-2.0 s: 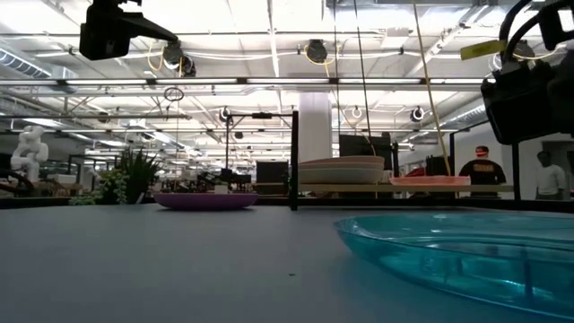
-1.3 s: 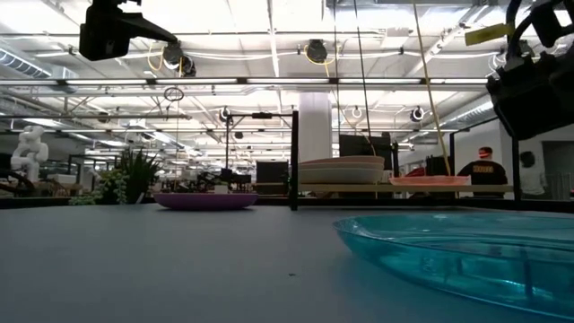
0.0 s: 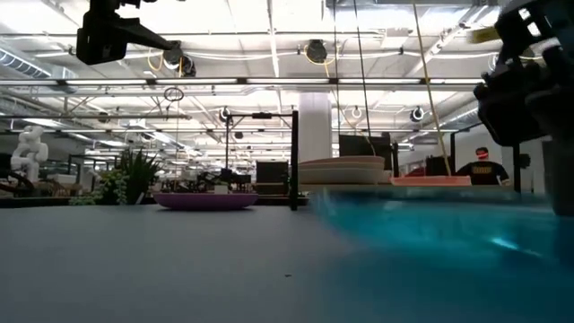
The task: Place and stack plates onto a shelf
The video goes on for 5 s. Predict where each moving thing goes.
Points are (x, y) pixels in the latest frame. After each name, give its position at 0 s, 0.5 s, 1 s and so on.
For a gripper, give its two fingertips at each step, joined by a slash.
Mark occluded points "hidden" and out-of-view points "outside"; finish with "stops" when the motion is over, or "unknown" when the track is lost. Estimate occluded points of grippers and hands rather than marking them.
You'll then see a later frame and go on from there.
translucent blue plate: (456, 224) (425, 145) (395, 65) (373, 1) (379, 0) (373, 2) (372, 11) (381, 31) (386, 73) (406, 109) (417, 140)
robot's left gripper: (171, 47)/outside (170, 49)/(181, 3) (171, 50)/(182, 3) (180, 49)/(192, 4) (190, 58)/(203, 18) (203, 66)/(214, 35) (208, 65)/(218, 36) (213, 67)/(224, 39) (216, 71)/(228, 45) (216, 74)/(229, 49) (216, 78)/(230, 55)
robot's right gripper: (551, 218)/(551, 218) (467, 112)/(467, 112) (413, 32)/(413, 32) (394, 17)/(394, 17) (389, 7)/(389, 7) (391, 20)/(391, 20) (403, 27)/(403, 27) (411, 41)/(411, 41) (414, 84)/(414, 84) (438, 116)/(438, 116) (449, 145)/(449, 145)

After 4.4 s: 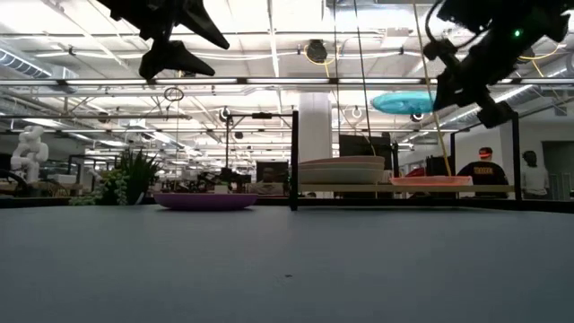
translucent blue plate: (404, 102) (416, 135) (420, 152) (422, 162) (424, 165) (426, 168) (429, 176) stops
robot's left gripper: (216, 73)/(229, 48) (216, 78)/(230, 55) (216, 79)/(231, 57) (216, 81)/(231, 59) (216, 81)/(231, 59) (216, 81)/(231, 59) (216, 81)/(231, 59) (216, 81)/(231, 59) (190, 108)/(211, 88) (160, 130)/(185, 116) (152, 158)/(179, 149)
robot's right gripper: (436, 109)/(436, 109) (448, 141)/(448, 141) (453, 155)/(453, 155) (456, 163)/(456, 163) (459, 164)/(459, 164) (459, 165)/(459, 165) (457, 162)/(462, 166) (452, 156)/(461, 164) (427, 132)/(434, 141) (404, 102)/(409, 113) (391, 61)/(393, 73)

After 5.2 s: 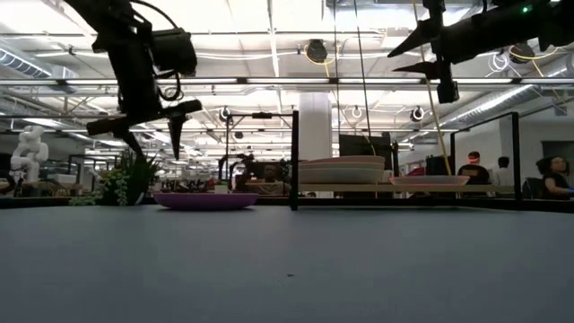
purple plate: (205, 200) (205, 200) (205, 200) (205, 200) (200, 199) (199, 197) (209, 180) (219, 140) (225, 96) (232, 52) (239, 18)
robot's left gripper: (149, 168)/(178, 159) (139, 197)/(168, 186) (132, 208)/(160, 197) (140, 205)/(166, 192) (138, 212)/(164, 201) (143, 208)/(151, 205) (168, 188)/(169, 187) (177, 161)/(178, 160) (197, 125)/(198, 124) (206, 83)/(207, 83) (204, 42)/(204, 41)
robot's right gripper: (390, 57)/(392, 70) (390, 57)/(392, 70) (390, 59)/(392, 72) (390, 62)/(393, 74) (390, 64)/(393, 77) (390, 66)/(393, 79) (390, 66)/(393, 79) (390, 66)/(393, 79) (389, 65)/(392, 78) (388, 62)/(391, 74) (386, 33)/(387, 47)

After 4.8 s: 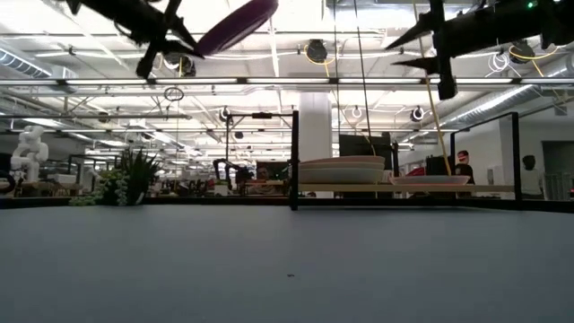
purple plate: (236, 26) (243, 6) (291, 4) (331, 14) (342, 35) (353, 49) (363, 40) (373, 47) (385, 79) (371, 108) (359, 120)
robot's left gripper: (206, 57)/(207, 56) (215, 33)/(215, 33) (261, 30)/(261, 29) (296, 42)/(297, 41) (321, 73)/(321, 73) (316, 82)/(316, 81) (326, 62)/(326, 61) (310, 90)/(310, 89) (348, 105)/(348, 104) (336, 133)/(336, 132) (330, 139)/(330, 136)
robot's right gripper: (387, 50)/(389, 64) (389, 7)/(388, 22) outside outside outside outside outside stops

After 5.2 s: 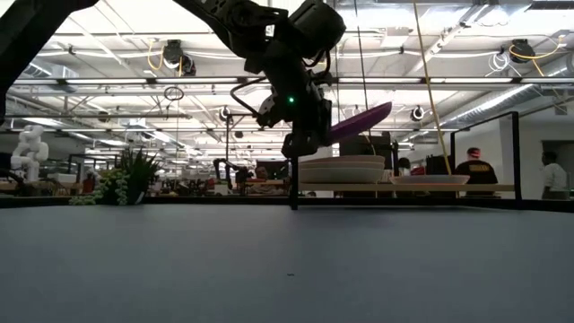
purple plate: (357, 125) (359, 128) (361, 127) (363, 130) (359, 144) (350, 145) (344, 155) (343, 161) stops
robot's left gripper: (328, 142)/(329, 139) (330, 144)/(331, 142) (333, 143)/(333, 140) (332, 144)/(332, 142) (329, 150)/(331, 141) (341, 134)/(342, 124) (363, 99)/(363, 87) (390, 19)/(394, 1) outside (229, 20)/outside (104, 69)/(103, 50)

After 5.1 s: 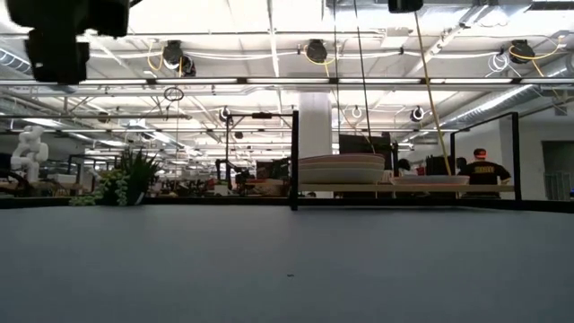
translucent orange plate: hidden hidden hidden hidden hidden hidden hidden hidden (160, 6) (214, 4) (258, 0)
robot's left gripper: (78, 83)/(76, 65) outside outside outside outside outside outside outside (93, 44)/(93, 44) (187, 29)/(187, 29) (226, 12)/(226, 12)

